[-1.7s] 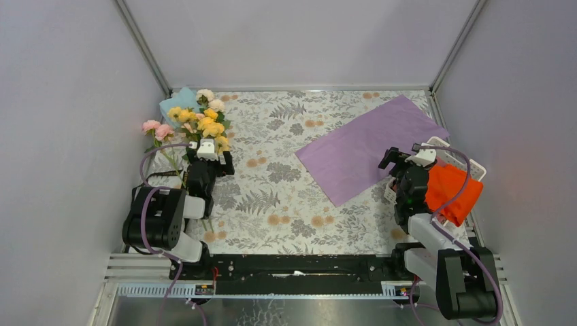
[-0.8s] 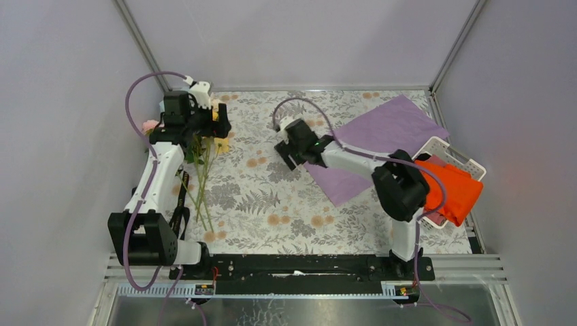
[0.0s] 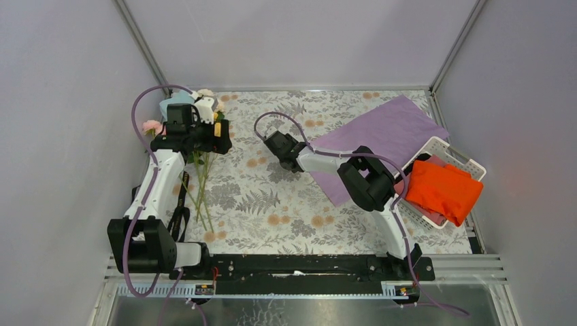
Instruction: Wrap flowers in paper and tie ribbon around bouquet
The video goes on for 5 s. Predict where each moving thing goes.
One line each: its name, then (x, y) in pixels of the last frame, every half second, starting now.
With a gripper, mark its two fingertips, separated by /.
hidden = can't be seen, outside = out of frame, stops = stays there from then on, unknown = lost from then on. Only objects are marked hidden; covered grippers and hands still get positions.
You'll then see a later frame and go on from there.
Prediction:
pink and purple wrapping paper: (371, 148) (373, 146) (375, 145) (286, 144) (280, 134) (295, 159) (294, 164) (303, 162) (305, 162) (305, 162) (312, 158)
robot's left gripper: (208, 139)/(231, 144) (210, 140)/(233, 145) (212, 140)/(234, 145) (187, 129)/(211, 129) (181, 127)/(205, 128) (233, 158)/(253, 165) (227, 171)/(248, 169) (225, 161)/(246, 160) (264, 181)/(276, 204) (268, 219)/(265, 245) (261, 199)/(261, 223)
robot's right gripper: (298, 156)/(304, 150) (302, 150)/(306, 145) (308, 148)/(308, 148) (241, 126)/(241, 126) (326, 137)/(326, 137) (356, 194)/(356, 194) (361, 199)/(361, 199) (370, 161)/(396, 165) (345, 128)/(368, 127) (357, 135)/(372, 141) (361, 150)/(361, 150)

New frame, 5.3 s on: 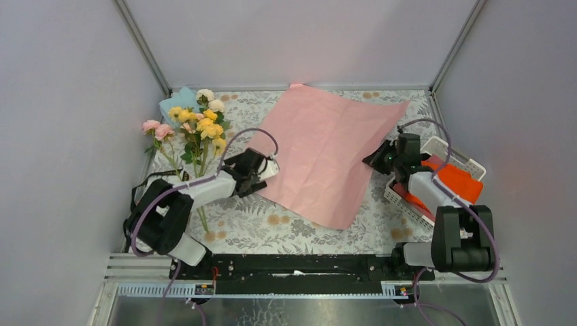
pink and purple wrapping paper: (325, 151) (321, 155) (318, 158) (315, 161) stops
pink flower stem: (172, 163) (172, 163) (173, 163) (174, 162) (174, 162) (175, 161) (183, 152) (204, 131) (226, 109) (275, 113) (308, 120)
robot's left gripper: (232, 164)/(241, 185) (223, 146)/(239, 164) (168, 148)/(186, 148) (161, 165)/(168, 162) (162, 160)/(172, 156) (166, 160)/(178, 155) (169, 156)/(169, 156) (178, 107)/(178, 107) (231, 103)/(231, 103) (194, 115)/(219, 113) (186, 166)/(209, 168)
robot's right gripper: (363, 161)/(363, 161) (354, 172)/(366, 179) (367, 143)/(385, 147) (350, 153)/(366, 153) (348, 154)/(364, 154) (346, 155)/(362, 155) (346, 153)/(361, 152) (299, 143)/(310, 138) (225, 156)/(230, 151) (277, 134)/(277, 134) (310, 142)/(310, 142)

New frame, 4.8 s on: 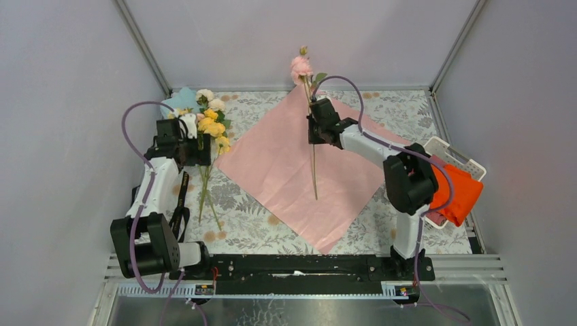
pink flower stem: (308, 117) (308, 125) (308, 133) stops
yellow flower stem: (202, 149) (202, 149) (202, 149) (205, 146) (195, 78) (206, 85) (289, 105) (316, 120) stops
white flower stem: (208, 146) (208, 146) (208, 146) (208, 146) (208, 146) (208, 146) (208, 146) (208, 146) (206, 144) (218, 81) (232, 82)
robot's left gripper: (184, 158)/(209, 158) (201, 176)/(211, 178) (206, 184)/(212, 186) (211, 177)/(211, 177) (214, 122)/(214, 122) (234, 125)/(234, 125) (192, 147)/(217, 148) (197, 166)/(209, 167) (208, 160)/(208, 160) (213, 112)/(213, 112) (239, 113)/(239, 113)
robot's right gripper: (311, 139)/(311, 139) (305, 139)/(320, 137) (316, 140)/(332, 137) (317, 145)/(334, 143) (257, 158)/(269, 145) (222, 146)/(223, 146) (298, 136)/(298, 136) (311, 149)/(327, 145) (316, 146)/(332, 142) (259, 150)/(273, 139) (227, 139)/(228, 138)

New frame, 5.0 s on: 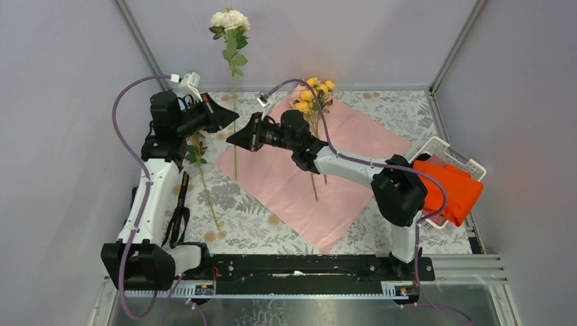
white flower stem: (233, 83) (326, 94) (285, 128) (277, 138) (277, 138) (277, 138) (277, 138) (277, 138) (277, 138) (277, 138) (289, 136)
peach flower stem: (200, 167) (200, 167) (200, 167) (201, 151) (206, 128) (250, 112) (320, 106) (337, 125) (340, 134) stops
robot's left gripper: (238, 113)/(239, 113) (191, 147)/(215, 144) (195, 164)/(211, 160) (201, 155)/(201, 155) (204, 115)/(204, 115) (228, 115)/(228, 115) (207, 135)/(230, 133) (209, 166)/(230, 164) stops
robot's right gripper: (228, 138)/(228, 138) (315, 139)/(315, 139) (318, 155)/(332, 152) (321, 147)/(335, 144) (264, 157)/(278, 145) (222, 154)/(222, 154) (316, 130)/(316, 130) (328, 150)/(337, 149) (295, 139)/(309, 132) (281, 142)/(285, 141) (291, 137)/(291, 137)

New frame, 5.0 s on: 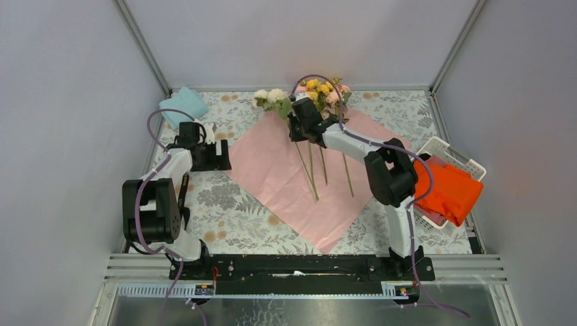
peach flower stem: (342, 134) (342, 134) (342, 134) (337, 134) (332, 134) stops
robot's left gripper: (209, 168)/(230, 167) (209, 168)/(230, 167) (208, 168)/(230, 167) (208, 168)/(230, 167) (208, 168)/(230, 167) (244, 166)/(260, 178) (286, 208)/(279, 232) (264, 195)/(262, 219) stops
robot's right gripper: (292, 135)/(292, 135) (300, 133)/(304, 133) (329, 136)/(341, 135) (338, 133)/(338, 133) (323, 130)/(329, 130) (328, 144)/(342, 143) (329, 190)/(341, 187) (336, 257)/(328, 238) (332, 259)/(324, 246) (326, 252)/(318, 239) (322, 245)/(321, 244)

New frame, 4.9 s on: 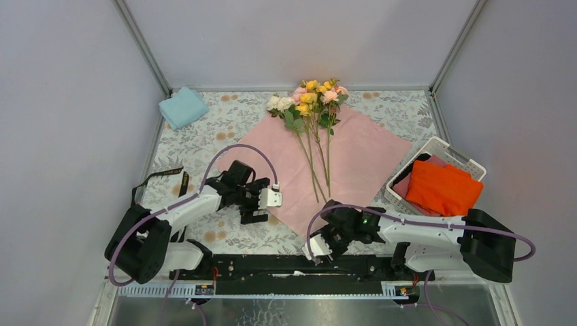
robot's left gripper: (263, 197)/(262, 220) (274, 187)/(274, 212) (293, 183)/(297, 206) (297, 184)/(305, 198) (307, 187)/(307, 187) (302, 185)/(302, 185) (295, 173)/(303, 179) (314, 188)/(314, 188) (270, 202)/(270, 202) (274, 185)/(276, 200) (278, 190)/(277, 203)
robot's right gripper: (326, 252)/(319, 241) (314, 221)/(314, 221) (311, 179)/(311, 179) (309, 164)/(309, 164) (310, 160)/(314, 148) (327, 160)/(333, 159) (337, 187)/(338, 187) stops

